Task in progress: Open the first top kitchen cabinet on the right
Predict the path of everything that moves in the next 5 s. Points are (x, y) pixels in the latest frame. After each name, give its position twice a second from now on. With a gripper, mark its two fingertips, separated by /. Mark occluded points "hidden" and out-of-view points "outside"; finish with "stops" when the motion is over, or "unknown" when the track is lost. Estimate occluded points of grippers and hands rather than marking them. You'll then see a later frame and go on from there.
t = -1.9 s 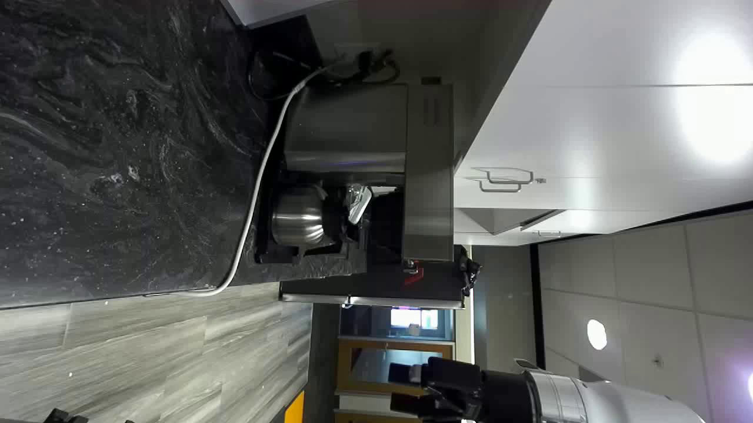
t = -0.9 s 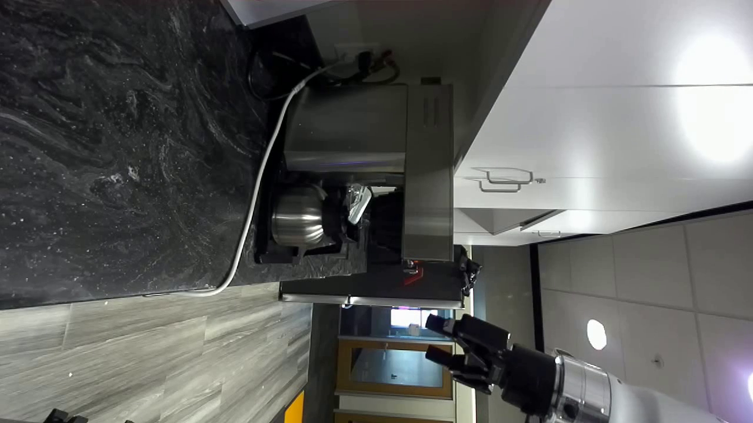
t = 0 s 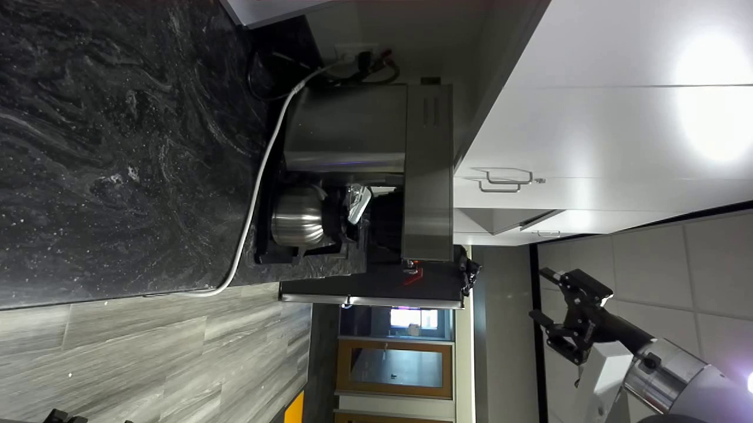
gripper: (534, 310)/(543, 272) (532, 309)/(541, 271) (541, 288)/(548, 252) (532, 259)/(534, 225) (533, 238)/(532, 206) (531, 230)/(530, 198) (524, 226)/(525, 195) (523, 231)/(524, 200) (520, 227)/(522, 197) (514, 222)/(516, 193) (513, 217)/(517, 189)

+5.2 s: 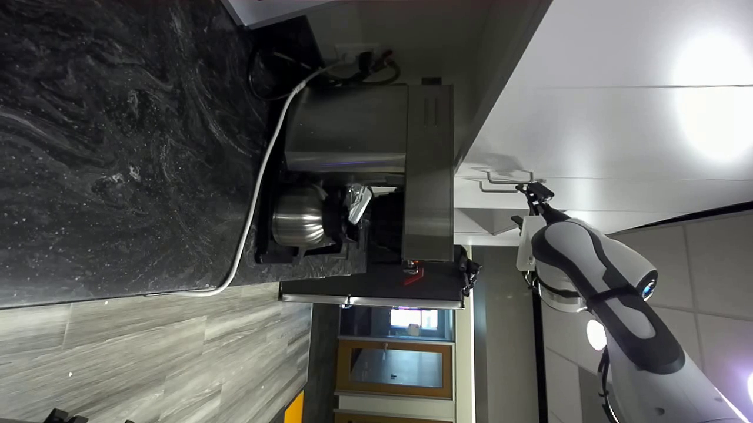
white cabinet door with metal handle: (607, 196) (607, 196) (607, 196) (607, 197) (607, 197) (607, 198) (607, 200) (607, 203) (607, 206) (607, 209) (607, 214)
gripper: (515, 216)/(518, 188) (510, 218)/(515, 190) (506, 217)/(509, 189) (510, 217)/(508, 189) (512, 220)/(509, 191) (511, 224)/(510, 194) (509, 232)/(510, 201) (508, 239)/(510, 209) (507, 243)/(510, 214) (507, 238)/(510, 220) (507, 239)/(509, 230)

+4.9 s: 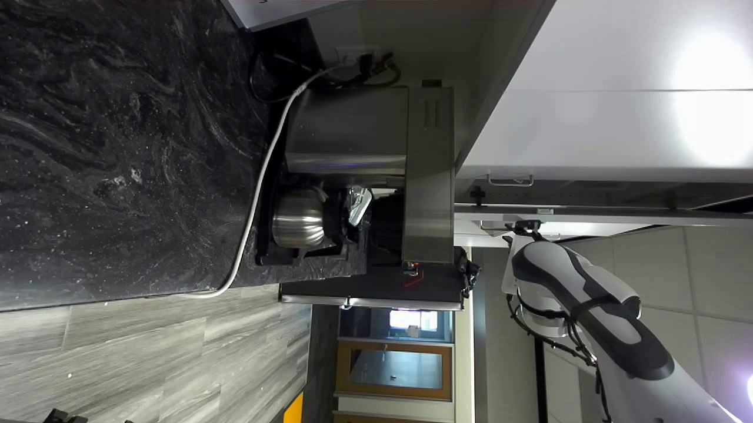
white cabinet door with metal handle: (607, 213) (606, 218) (606, 223) (605, 226) (604, 228) (601, 236) stops
gripper: (508, 238)/(510, 227) (508, 243)/(509, 240) (506, 250)/(508, 247) (506, 256)/(507, 253) (506, 259)/(507, 256) (544, 341)/(548, 320) (597, 412)/(594, 371) (585, 356)/(587, 319) (581, 314)/(591, 282) (550, 275)/(554, 245) (538, 263)/(536, 233)

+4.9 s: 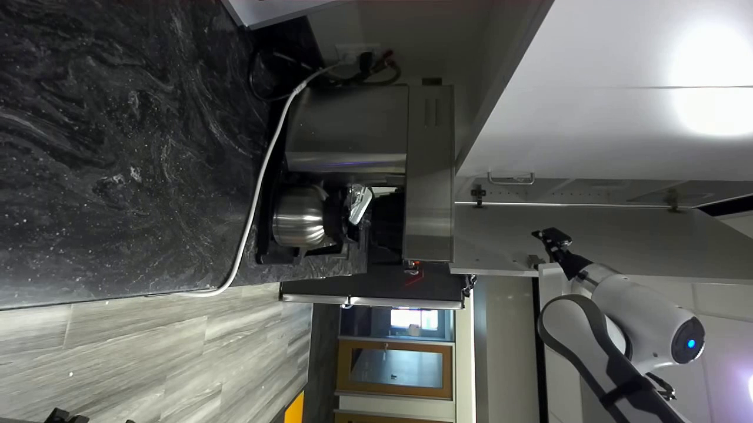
white cabinet door with metal handle: (601, 236) (601, 236) (601, 237) (600, 238) (597, 245) (592, 251) (586, 255) (580, 257) (576, 258) stops
gripper: (538, 264)/(536, 234) (534, 259)/(534, 237) (529, 259)/(529, 255) (516, 267)/(516, 266) (513, 283)/(513, 283) (508, 298)/(508, 298) (508, 302)/(508, 302) (528, 310)/(528, 310) (531, 321)/(531, 320) (534, 330)/(539, 319) (531, 337)/(541, 316)

